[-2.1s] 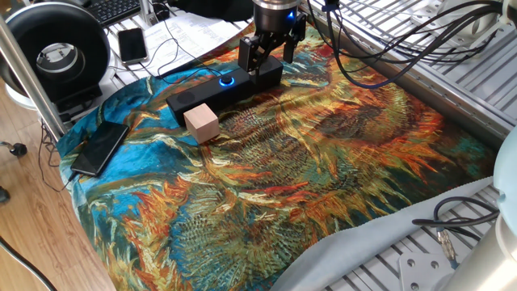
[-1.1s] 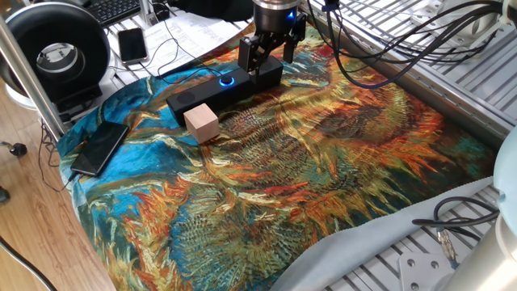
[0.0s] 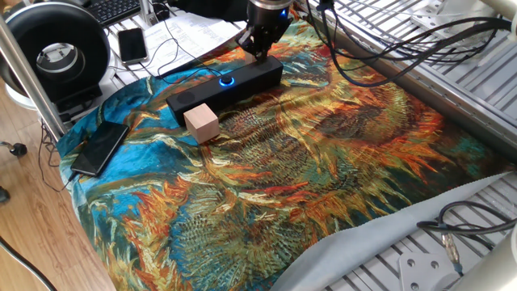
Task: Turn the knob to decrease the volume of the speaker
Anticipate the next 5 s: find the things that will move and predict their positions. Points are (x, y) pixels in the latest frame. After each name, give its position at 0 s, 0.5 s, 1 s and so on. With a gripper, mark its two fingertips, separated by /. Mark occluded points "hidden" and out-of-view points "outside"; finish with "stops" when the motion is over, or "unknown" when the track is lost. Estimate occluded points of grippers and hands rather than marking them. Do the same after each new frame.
gripper: (260, 62)/(260, 61) (267, 73)/(268, 72) (261, 69)/(262, 69) (256, 67)/(256, 66) (254, 68)/(254, 67) (248, 70)/(249, 70) (241, 75)/(247, 72) (243, 75)/(252, 69) (240, 69)/(248, 60) (235, 69)/(242, 58) (239, 71)/(245, 58)

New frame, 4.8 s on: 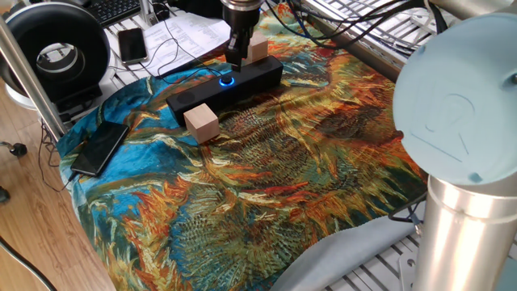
gripper: (235, 70)/(242, 58) (240, 71)/(245, 57) (232, 70)/(236, 57) (227, 73)/(229, 60) (224, 74)/(225, 62) (224, 76)/(224, 64) (227, 80)/(226, 68) (231, 79)/(227, 67) (230, 77)/(222, 65) (231, 78)/(221, 67) (230, 81)/(220, 71)

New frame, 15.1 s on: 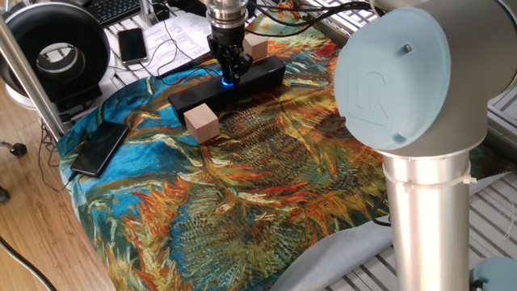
gripper: (236, 83)/(226, 76) (237, 82)/(227, 74) (236, 81)/(226, 74) (233, 82)/(224, 74) (231, 81)/(225, 76) (232, 82)/(226, 78) (232, 80)/(225, 77) (231, 78)/(223, 75) (228, 75)/(220, 73) stops

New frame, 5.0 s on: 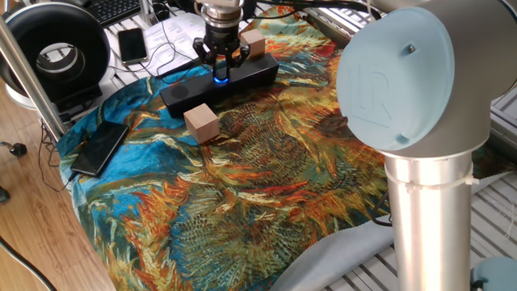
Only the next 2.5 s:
gripper: (225, 77)/(218, 76) (226, 76)/(219, 76) (229, 74)/(219, 74) (235, 73)/(214, 74) (231, 72)/(217, 71) (229, 64)/(228, 64)

